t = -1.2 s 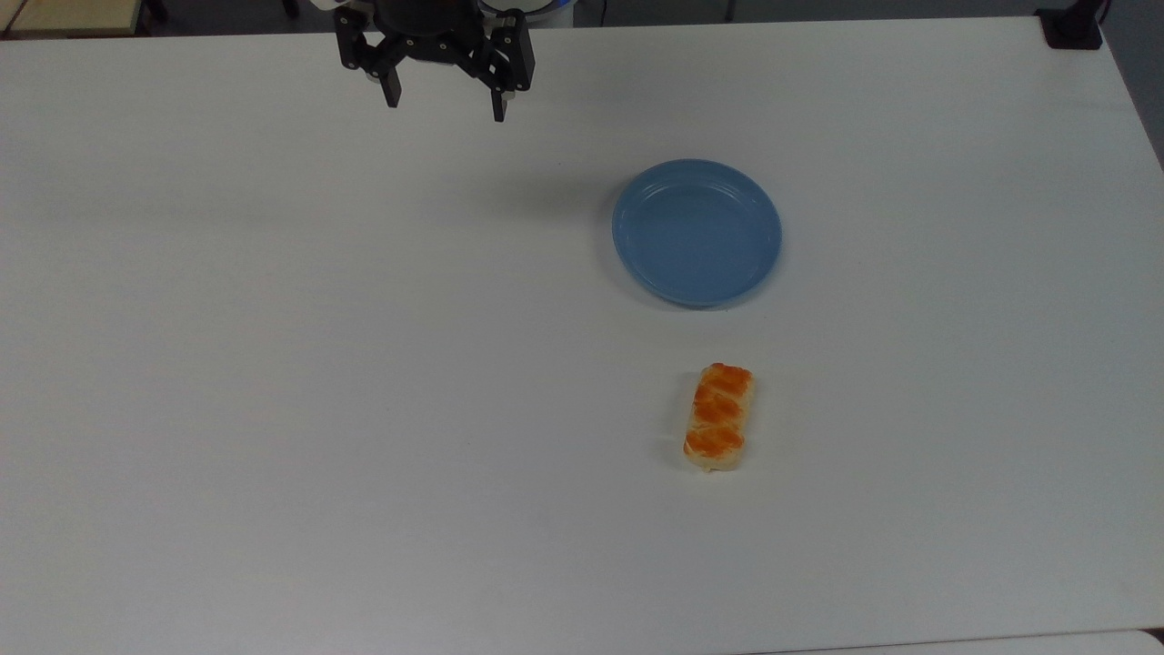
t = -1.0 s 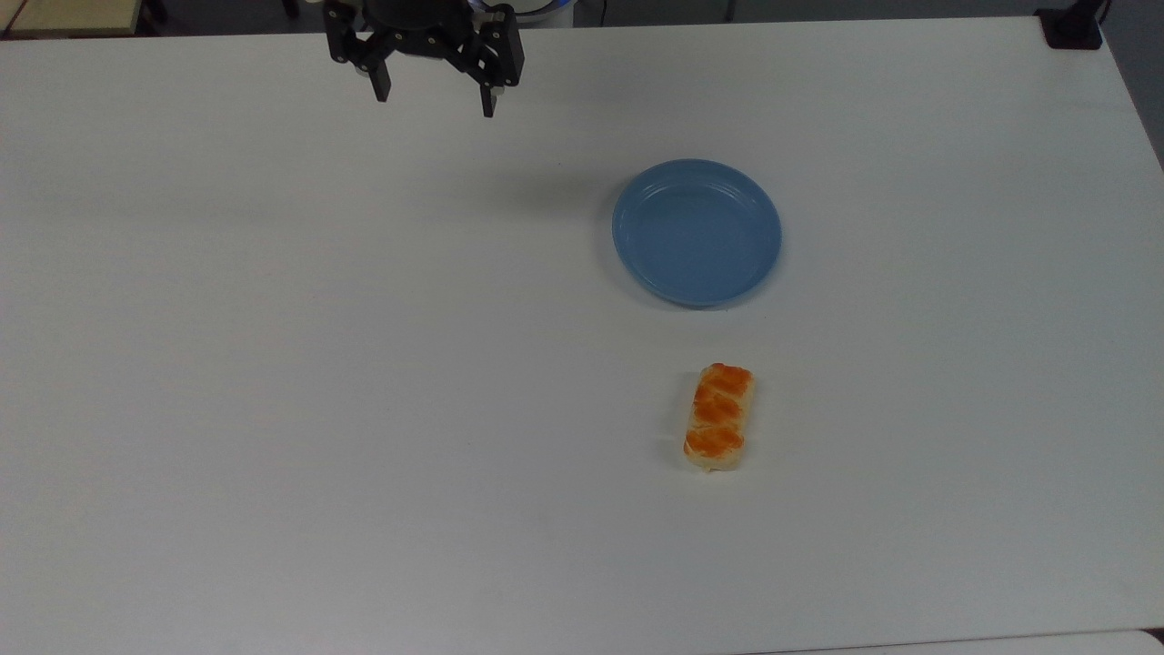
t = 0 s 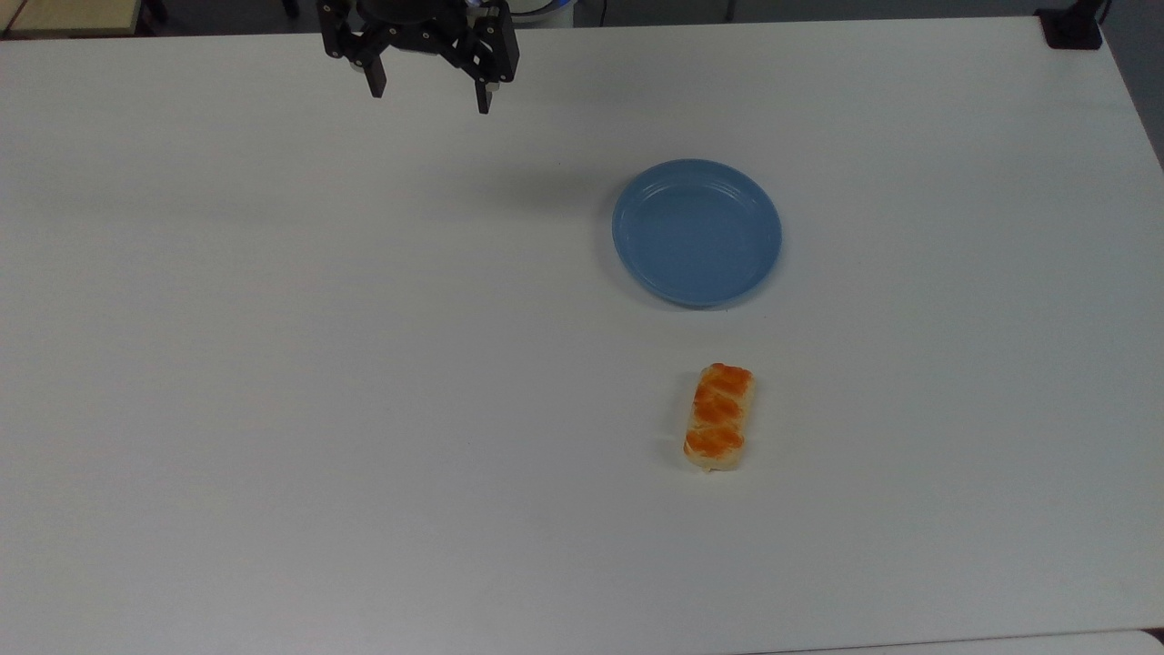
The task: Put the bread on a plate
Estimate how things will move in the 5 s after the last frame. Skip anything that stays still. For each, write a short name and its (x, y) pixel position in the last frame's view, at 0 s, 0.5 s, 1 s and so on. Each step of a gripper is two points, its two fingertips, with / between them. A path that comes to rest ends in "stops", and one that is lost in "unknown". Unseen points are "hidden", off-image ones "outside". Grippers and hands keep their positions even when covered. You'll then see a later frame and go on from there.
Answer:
golden bread roll: (718, 417) (718, 417) (718, 417) (718, 417) (718, 417) (718, 417) (720, 418) (713, 399) (699, 316) (689, 224) (701, 223)
black robot gripper: (376, 96)/(484, 113) (380, 100)/(486, 116) (401, 110)/(510, 123) (475, 201)/(580, 216) (557, 293)/(657, 309) (654, 360)/(747, 375) (685, 392)/(752, 403) (700, 385)/(733, 390) (691, 305)/(712, 307) (678, 214)/(704, 214) (655, 201)/(715, 203)

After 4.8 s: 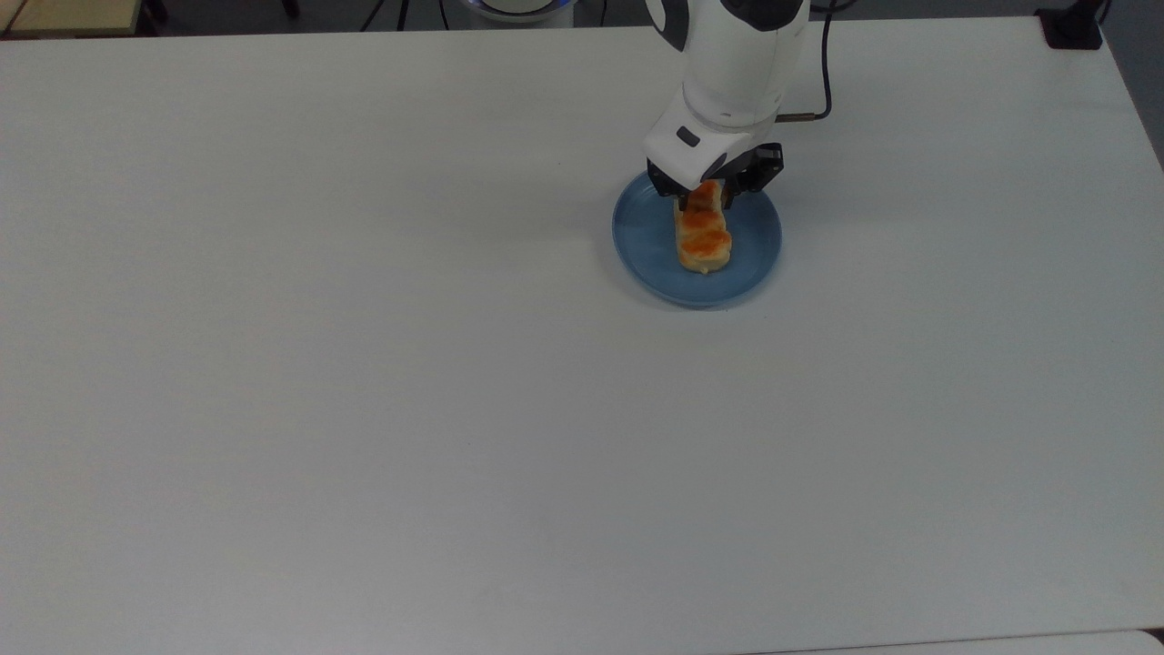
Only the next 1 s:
black robot gripper: (684, 209)/(726, 209) (609, 188)/(699, 193) (464, 144)/(567, 155)

